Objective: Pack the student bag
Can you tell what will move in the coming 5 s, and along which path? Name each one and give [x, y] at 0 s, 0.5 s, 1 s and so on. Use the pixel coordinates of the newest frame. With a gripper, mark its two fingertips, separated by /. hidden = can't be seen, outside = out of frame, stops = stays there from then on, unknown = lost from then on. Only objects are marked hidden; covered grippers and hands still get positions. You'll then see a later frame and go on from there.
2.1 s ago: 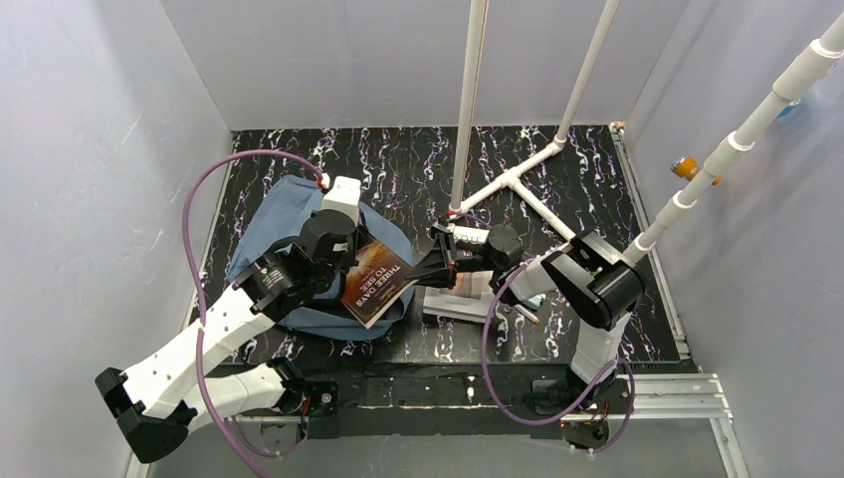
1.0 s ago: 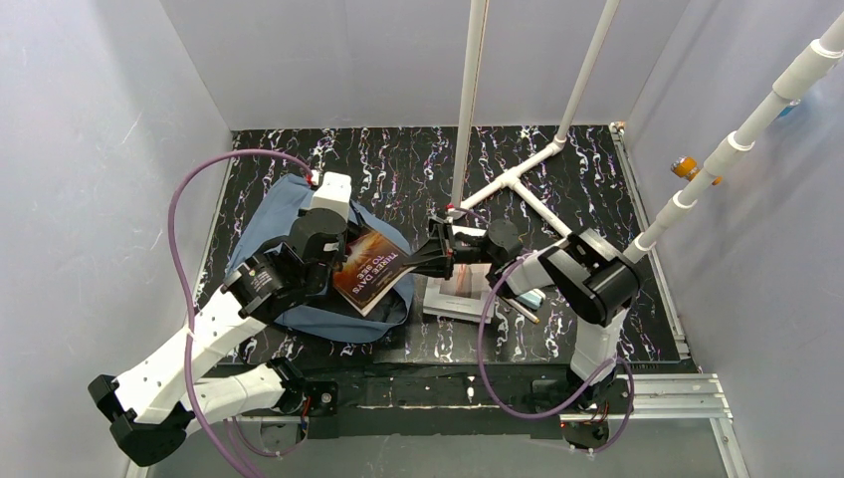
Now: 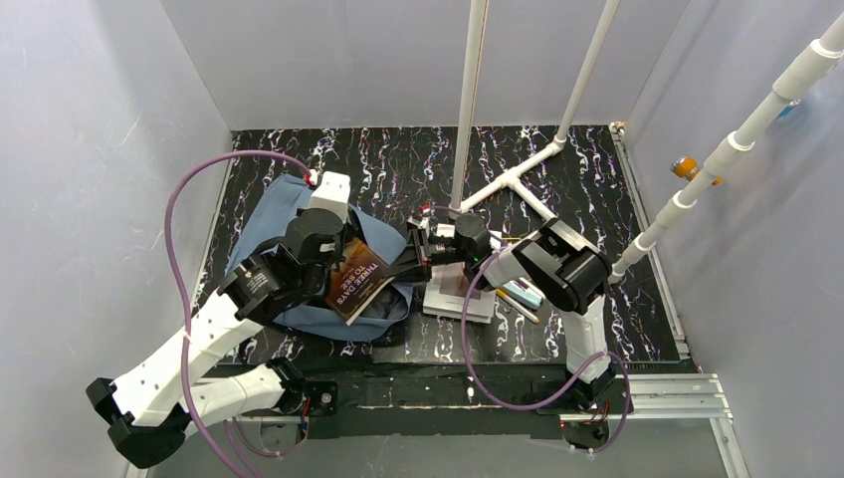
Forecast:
white Style book: [463, 272] [463, 272] [463, 272] [463, 272] [463, 272] [463, 272] [463, 272] [462, 271] [460, 268] [467, 249] [466, 234]
robot's left gripper: [332, 224]/[332, 224] [336, 223]/[336, 223] [340, 228]/[340, 228] [341, 229]/[341, 229] [347, 229]/[347, 229] [358, 238]/[358, 238] [360, 239]/[360, 239] [363, 242]/[363, 242] [369, 258]/[377, 260] [379, 253]/[415, 261] [385, 248]/[415, 241]
robot's right gripper: [384, 275]/[384, 278] [381, 274]/[382, 276] [332, 241]/[333, 244] [344, 253]/[357, 259] [419, 282]/[444, 276] [482, 304]/[498, 308] [484, 317]/[494, 324] [483, 313]/[488, 319] [484, 317]/[485, 317] [484, 300]/[484, 300] [483, 275]/[483, 276]

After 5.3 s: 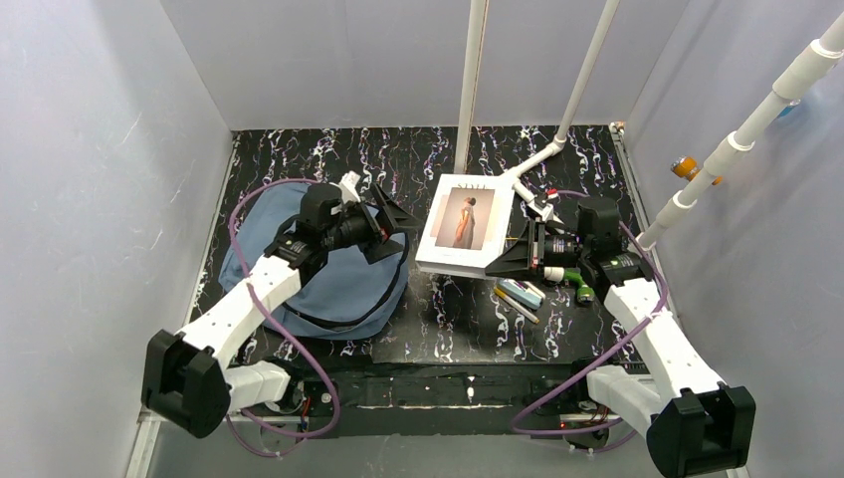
white Style book: [466, 224] [458, 207] [457, 204] [455, 204] [445, 205] [413, 202] [380, 182] [343, 152] [333, 142] [333, 142] [340, 157]
robot's left gripper: [403, 245]/[422, 227] [425, 228]/[434, 211] [430, 221]/[433, 210] [434, 226]/[436, 216] [434, 222]/[434, 215] [400, 226]/[401, 221] [334, 182]/[339, 175] [333, 168]/[336, 158] [333, 163]/[334, 153] [334, 165]/[336, 155] [333, 182]/[340, 166]
robot's right gripper: [486, 269]/[486, 270] [484, 262]/[484, 262] [483, 261]/[483, 261] [483, 263]/[483, 263] [482, 258]/[482, 267] [475, 247]/[481, 261] [418, 221]/[427, 234] [383, 183]/[376, 202] [380, 153]/[371, 176] [367, 155]/[362, 173] [364, 161]/[361, 177]

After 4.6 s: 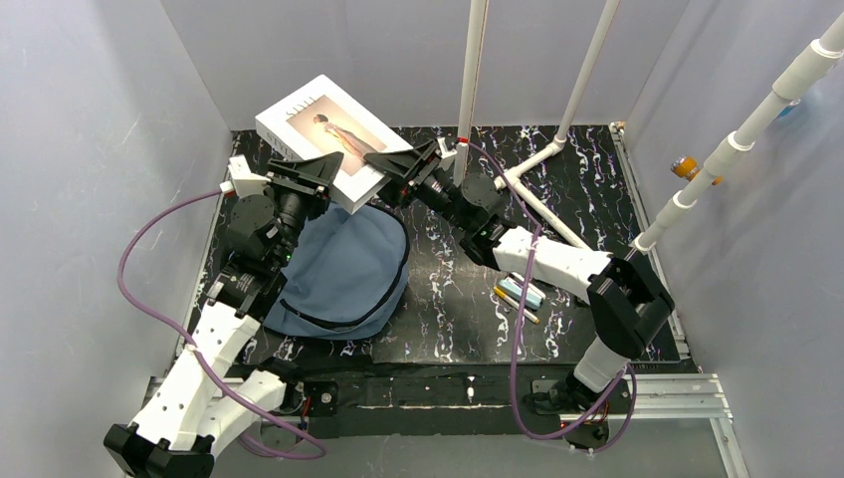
white Style book: [334, 143] [344, 163] [358, 192] [446, 223] [511, 236] [518, 248] [456, 255] [408, 264] [395, 264] [384, 262] [373, 258]
robot's left gripper: [334, 165]/[336, 155] [333, 185]/[341, 168] [272, 257]/[299, 236] [301, 244]/[339, 234] [392, 257]/[427, 271] [379, 261]/[394, 272] [354, 231]/[354, 231] [345, 224]/[345, 224] [349, 228]/[349, 228] [350, 235]/[350, 235] [350, 242]/[350, 242]
robot's right gripper: [367, 155]/[362, 173] [364, 161]/[361, 177] [379, 199]/[384, 212] [452, 239]/[469, 239] [524, 253]/[546, 252] [519, 262]/[540, 261] [456, 266]/[473, 266] [429, 263]/[437, 271] [424, 273]/[431, 284] [405, 253]/[410, 266] [391, 248]/[395, 261]

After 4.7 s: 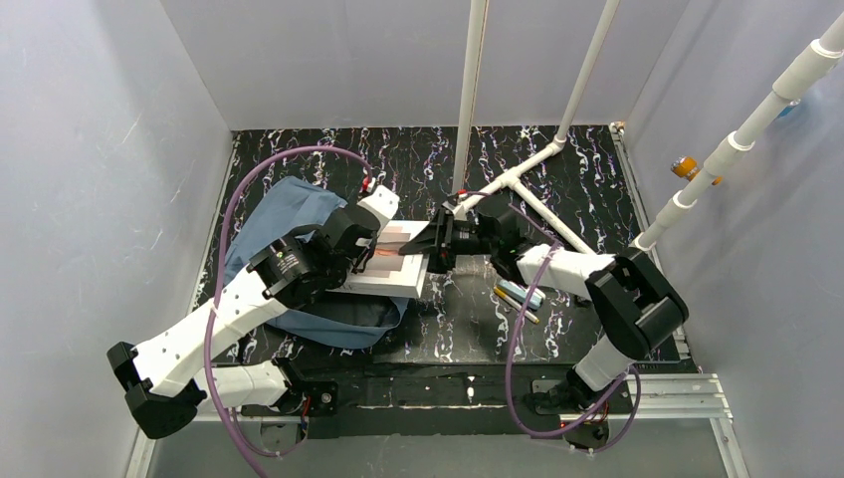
blue backpack: [316, 263] [316, 264] [327, 263] stops
white Style book: [376, 259] [372, 258] [367, 256] [363, 259] [362, 268] [349, 270] hidden hidden hidden hidden hidden
robot's left gripper: [351, 237]/[351, 237] [348, 240]/[348, 240] [349, 236]/[349, 236] [377, 226]/[377, 226] [370, 226]/[370, 226] [370, 227]/[370, 227] [372, 228]/[372, 228] [370, 230]/[370, 230] [368, 233]/[368, 233] [368, 236]/[368, 236] [362, 239]/[364, 239]
robot's right gripper: [400, 251]/[404, 265] [391, 250]/[396, 262] [391, 246]/[396, 257] [372, 238]/[378, 250] [354, 255]/[367, 269] [377, 270]/[392, 280] [351, 266]/[358, 272] [359, 277]/[368, 284] [336, 280]/[341, 283] [391, 288]/[414, 281] [411, 302]/[442, 282]

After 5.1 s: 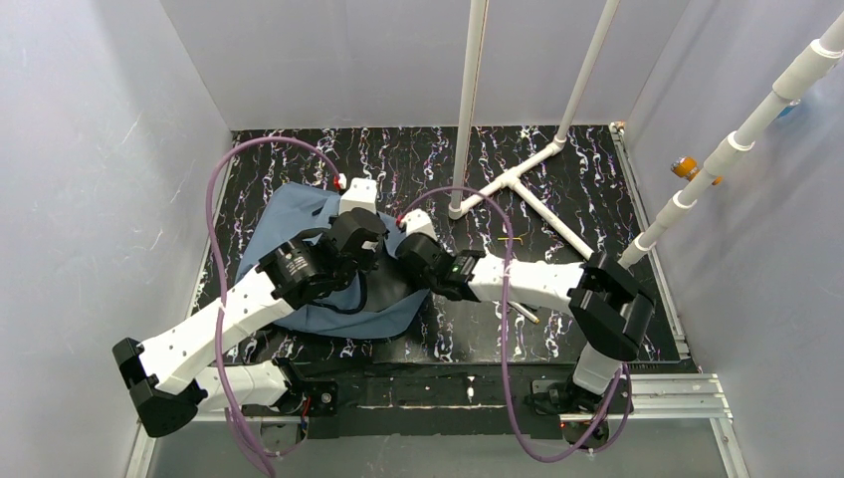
robot's left gripper: [364, 243]/[368, 244] [364, 250]/[401, 262] [281, 231]/[327, 229] [254, 239]/[300, 233] [243, 243]/[289, 235] [247, 244]/[292, 237] [282, 270]/[319, 260] [302, 304]/[328, 294] [279, 285]/[309, 274] [245, 271]/[276, 257] [241, 275]/[271, 261]
robot's right gripper: [422, 269]/[429, 266] [432, 256]/[458, 250] [417, 253]/[446, 236] [315, 313]/[329, 294] [322, 305]/[333, 289] [332, 294]/[333, 293] [354, 281]/[354, 281] [355, 289]/[358, 287] [330, 302]/[351, 286] [339, 297]/[352, 291] [350, 290]/[350, 290]

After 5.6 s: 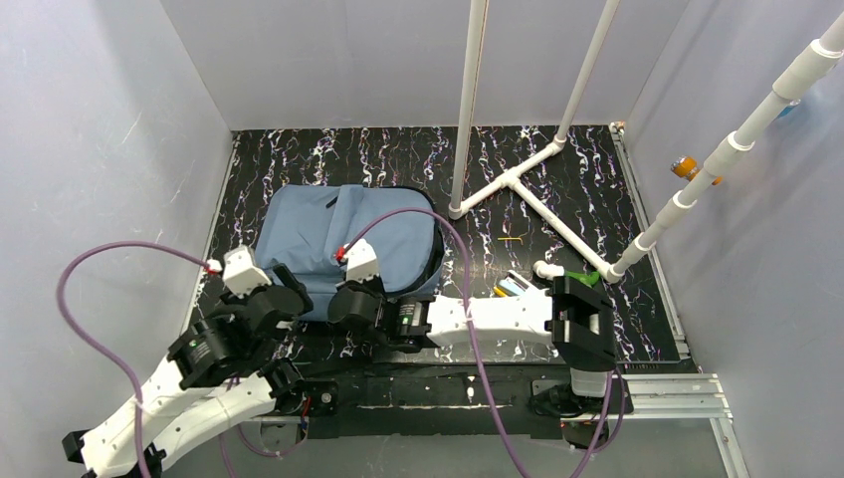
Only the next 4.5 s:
robot's left gripper: [275, 297]/[304, 286] [309, 310]/[341, 296] [324, 305]/[340, 296] [334, 294]/[334, 294] [300, 306]/[300, 306] [339, 297]/[367, 297] [369, 277]/[397, 291] [388, 278]/[402, 287] [376, 292]/[376, 292] [376, 297]/[376, 297]
robot's right gripper: [357, 287]/[357, 287] [359, 290]/[359, 290] [357, 293]/[357, 293] [383, 291]/[383, 291] [434, 274]/[434, 274] [415, 282]/[415, 282] [395, 285]/[395, 285] [407, 277]/[407, 277] [458, 228]/[458, 228] [388, 273]/[402, 264]

